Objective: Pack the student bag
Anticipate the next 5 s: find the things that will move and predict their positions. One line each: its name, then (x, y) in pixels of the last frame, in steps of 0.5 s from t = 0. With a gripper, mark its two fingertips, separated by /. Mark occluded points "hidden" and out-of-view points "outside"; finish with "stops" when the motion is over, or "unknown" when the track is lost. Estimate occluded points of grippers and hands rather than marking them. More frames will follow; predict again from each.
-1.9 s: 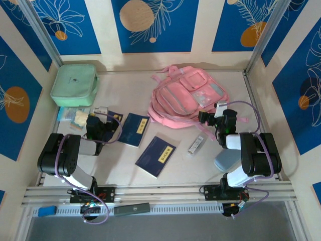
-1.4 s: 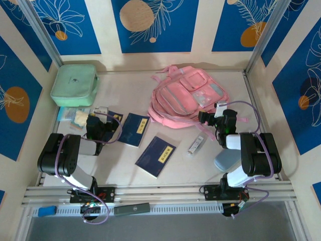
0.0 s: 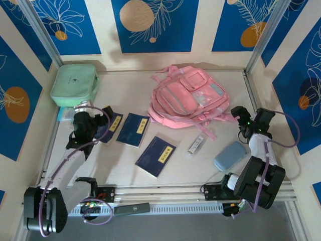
robot's left gripper: (90, 112)/(107, 107) (112, 122)/(127, 117) (143, 131)/(158, 129) (162, 128)/(177, 127) (167, 124)/(183, 123) (165, 118)/(180, 117) (160, 110)/(175, 111) (151, 104)/(166, 107) (179, 130)/(186, 134) (188, 123)/(193, 126) (191, 123)/(195, 125)
robot's right gripper: (234, 112)/(242, 126) (208, 115)/(222, 124) (197, 125)/(213, 131) (204, 121)/(217, 133) (204, 110)/(212, 118) (206, 112)/(209, 114) (203, 108)/(203, 108) (200, 116)/(200, 116) stops

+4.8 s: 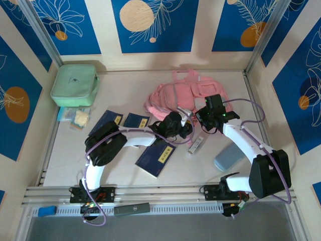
robot's left gripper: (189, 123)/(193, 125) (193, 123)/(195, 124) (193, 123)/(194, 124) (189, 127)/(190, 127) (186, 127)/(186, 127) (189, 122)/(191, 123) (191, 120)/(191, 120) (181, 120)/(182, 120) (181, 120)/(182, 120) (183, 122)/(184, 122) (186, 122)/(187, 122)
robot's right gripper: (200, 118)/(200, 118) (200, 117)/(200, 118) (201, 117)/(201, 117) (200, 118)/(200, 118) (201, 118)/(201, 118) (200, 117)/(200, 117) (201, 115)/(201, 116) (202, 113)/(202, 113) (205, 103)/(208, 108) (200, 111)/(206, 126) (190, 112)/(193, 121)

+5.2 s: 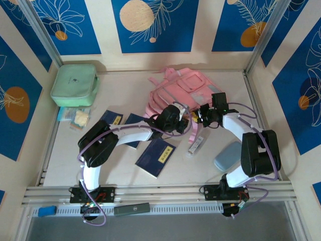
pink backpack: (187, 96) (190, 99) (190, 101) (190, 101) (188, 103) (185, 104) (185, 104) (183, 103) (181, 100) (178, 97) (175, 95)
robot's left gripper: (187, 122)/(188, 122) (175, 124)/(175, 124) (175, 125)/(175, 126) (177, 126)/(177, 126) (173, 127)/(173, 127) (173, 130)/(173, 131) (174, 131)/(174, 131) (173, 130)/(174, 130) (162, 118)/(162, 118) (149, 111)/(150, 111) (145, 105)/(145, 105)
robot's right gripper: (194, 114)/(195, 117) (207, 110)/(207, 111) (200, 109)/(207, 125) (183, 119)/(188, 130) (191, 120)/(192, 121) (204, 107)/(211, 117) (186, 126)/(196, 139) (185, 127)/(187, 130) (199, 119)/(199, 119) (194, 118)/(194, 119) (187, 115)/(187, 115)

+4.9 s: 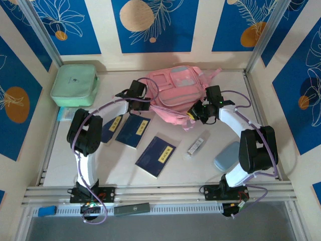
navy notebook with yellow label: (156, 157) (156, 157) (156, 157) (156, 157) (157, 156) (157, 156) (157, 156) (156, 156) (156, 156) (157, 152) (161, 135)
robot's left gripper: (145, 105)/(146, 105) (139, 109)/(146, 110) (134, 142)/(143, 143) (134, 157)/(144, 157) (143, 165)/(151, 166) (142, 161)/(149, 161) (143, 161)/(149, 161) (143, 161)/(148, 160) (143, 161)/(148, 161) (141, 160)/(149, 160) (132, 140)/(143, 138)
robot's right gripper: (189, 114)/(189, 115) (178, 108)/(187, 117) (171, 143)/(184, 148) (161, 154)/(174, 158) (160, 140)/(172, 146) (164, 152)/(178, 156) (159, 153)/(170, 157) (161, 154)/(170, 157) (164, 156)/(169, 158) (165, 154)/(166, 154) (170, 135)/(170, 135)

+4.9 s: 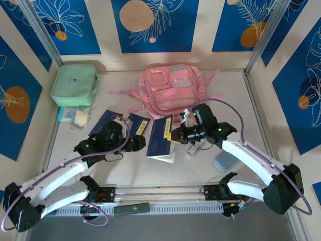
navy notebook with yellow label: (161, 138) (161, 125) (159, 121) (158, 117) (160, 113) (160, 112) (163, 113) (162, 113) (164, 113) (175, 110) (195, 110)
robot's left gripper: (133, 142)/(145, 141) (144, 129)/(152, 128) (153, 122)/(155, 121) (152, 122)/(153, 122) (153, 118)/(153, 118) (154, 116)/(155, 116) (158, 117)/(159, 117) (156, 117)/(157, 117) (157, 118)/(158, 118) (154, 119)/(161, 118) (155, 115)/(164, 120)
robot's right gripper: (169, 138)/(169, 138) (172, 126)/(172, 126) (171, 122)/(171, 122) (171, 123)/(172, 123) (173, 122)/(181, 125) (171, 120)/(174, 124) (165, 122)/(170, 127) (170, 121)/(171, 123) (171, 122)/(171, 123) (180, 118)/(180, 119) (206, 118)/(206, 118)

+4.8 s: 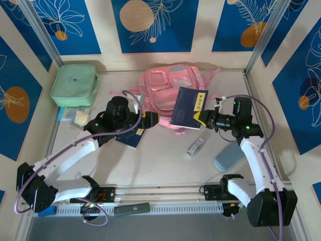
pink backpack: (172, 96) (172, 96) (172, 96) (172, 96) (171, 98) (171, 103) (170, 106) stops
navy notebook with yellow label: (190, 108) (204, 114) (211, 117) (212, 118) (205, 118) (188, 118) (175, 117) (173, 112) (172, 107) (172, 104) (172, 104)
robot's left gripper: (149, 114)/(159, 116) (162, 113)/(170, 121) (173, 102)/(179, 112) (177, 106)/(178, 106) (175, 98)/(175, 99) (173, 93)/(174, 93) (174, 90)/(175, 91) stops
robot's right gripper: (195, 116)/(195, 117) (212, 122)/(212, 122) (214, 124)/(215, 125) (214, 124)/(215, 125) (213, 126)/(213, 127) (199, 129)/(199, 130) (180, 119)/(180, 120) (178, 113)/(184, 116) (180, 129)/(182, 130) (183, 117)/(183, 117) (184, 118)/(185, 118)

